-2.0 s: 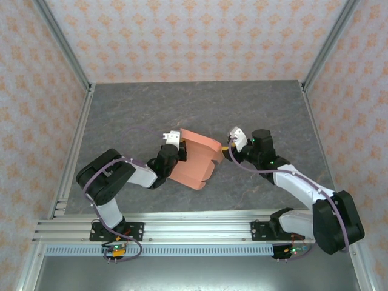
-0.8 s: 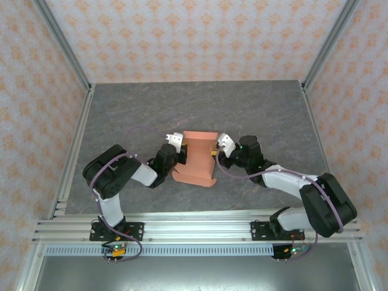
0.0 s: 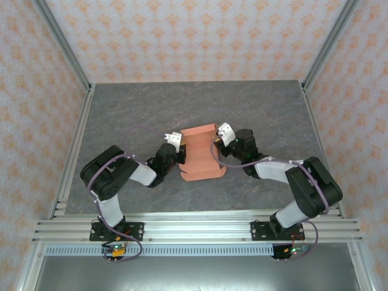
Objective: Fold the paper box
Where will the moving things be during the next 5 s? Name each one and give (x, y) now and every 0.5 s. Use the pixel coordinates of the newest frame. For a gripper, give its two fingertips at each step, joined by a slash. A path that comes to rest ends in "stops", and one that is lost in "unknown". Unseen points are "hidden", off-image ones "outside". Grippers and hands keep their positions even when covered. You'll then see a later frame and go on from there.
robot's right gripper: (215, 138)/(219, 135) (216, 135)/(219, 132) (206, 139)/(209, 135) (213, 130)/(213, 129) (213, 127)/(217, 125) (217, 131)/(223, 126) (214, 138)/(220, 131) (227, 134)/(234, 128) (211, 136)/(215, 130) (205, 132)/(212, 127) (208, 125)/(214, 123)

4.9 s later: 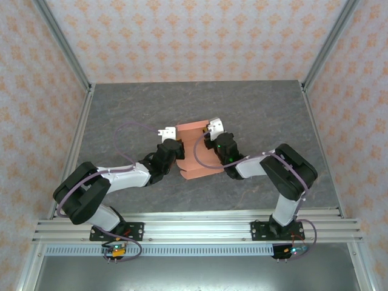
salmon-pink paper box: (198, 149) (196, 149) (197, 149) (197, 147) (198, 147) (195, 148) (195, 147) (197, 146) (197, 142) (197, 136) (199, 133)
robot's right gripper: (207, 126)/(212, 125) (207, 128)/(216, 125) (207, 129)/(215, 125) (210, 122)/(217, 121) (209, 124)/(219, 122) (208, 135)/(217, 129) (204, 130)/(213, 125) (211, 127)/(217, 125) (211, 127)/(222, 124) (223, 127)/(237, 132) (213, 144)/(220, 152)

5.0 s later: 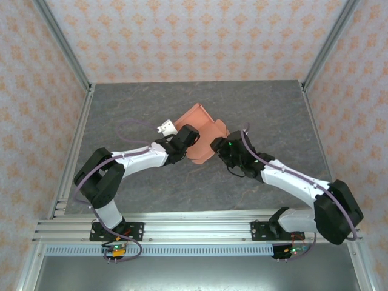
salmon-pink paper box: (199, 133) (200, 126) (204, 135) (204, 140) (201, 140) (199, 137) (197, 135) (193, 138) stops
robot's left gripper: (180, 137)/(180, 137) (171, 146)/(185, 136) (163, 138)/(181, 132) (167, 141)/(184, 136) (174, 129)/(192, 129) (181, 124)/(198, 126) (174, 132)/(191, 134) (165, 133)/(184, 135) (161, 135)/(176, 135) (165, 136)/(178, 134) (169, 147)/(180, 144)
robot's right gripper: (213, 144)/(220, 152) (215, 135)/(215, 135) (221, 134)/(221, 134) (209, 134)/(212, 127) (215, 139)/(227, 133) (221, 139)/(226, 138) (213, 125)/(216, 123) (209, 126)/(209, 122) (206, 131)/(211, 124) (214, 136)/(223, 134) (210, 144)/(216, 145)

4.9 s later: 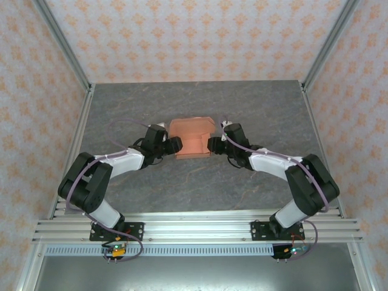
salmon-pink paper box: (192, 139) (191, 137) (191, 135) (192, 135) (193, 136) (195, 136) (193, 134) (192, 132) (192, 131) (194, 131) (190, 130)
robot's left gripper: (168, 146)/(179, 143) (174, 148)/(179, 146) stops
robot's right gripper: (210, 142)/(216, 142) (205, 142)/(212, 142) (204, 141)/(212, 141) (206, 140)/(213, 139) (209, 141)/(213, 140) (208, 141)/(213, 140) (206, 136)/(216, 135) (207, 138)/(214, 138) (207, 135)/(211, 134) (210, 135)/(213, 134) (207, 132)/(215, 132)

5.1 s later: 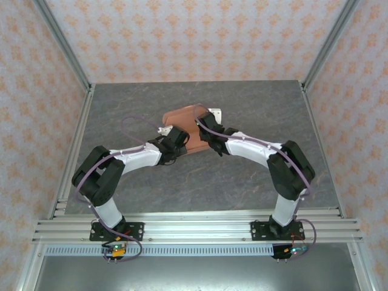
robot's right gripper: (206, 129)/(215, 129) (207, 135)/(212, 135) (208, 139)/(211, 138) (209, 136)/(218, 135) (208, 124)/(219, 124) (207, 130)/(213, 129) (207, 132)/(212, 131) (208, 137)/(213, 135) (208, 136)/(213, 134) (210, 137)/(213, 136) (209, 132)/(216, 132)

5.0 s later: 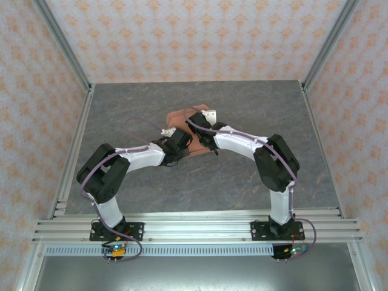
salmon-pink paper box: (192, 132) (193, 132) (194, 133) (196, 133) (198, 133) (196, 134) (196, 134) (195, 134) (194, 134) (197, 137) (200, 142)
robot's left gripper: (179, 150)/(180, 150) (179, 150)/(180, 150) (179, 150)/(180, 150) (180, 150)/(181, 150) (176, 145)/(183, 143) (162, 135)/(174, 133) (165, 125)/(178, 124) (175, 123)/(180, 123) (177, 128)/(180, 128) (182, 136)/(184, 136) (183, 140)/(185, 140)
robot's right gripper: (209, 132)/(216, 132) (211, 137)/(216, 137) (211, 141)/(213, 141) (212, 143)/(216, 143) (214, 134)/(223, 135) (222, 130)/(230, 130) (211, 122)/(220, 120) (209, 120)/(213, 120) (207, 127)/(210, 127) (209, 140)/(215, 139) (215, 141)/(224, 140)

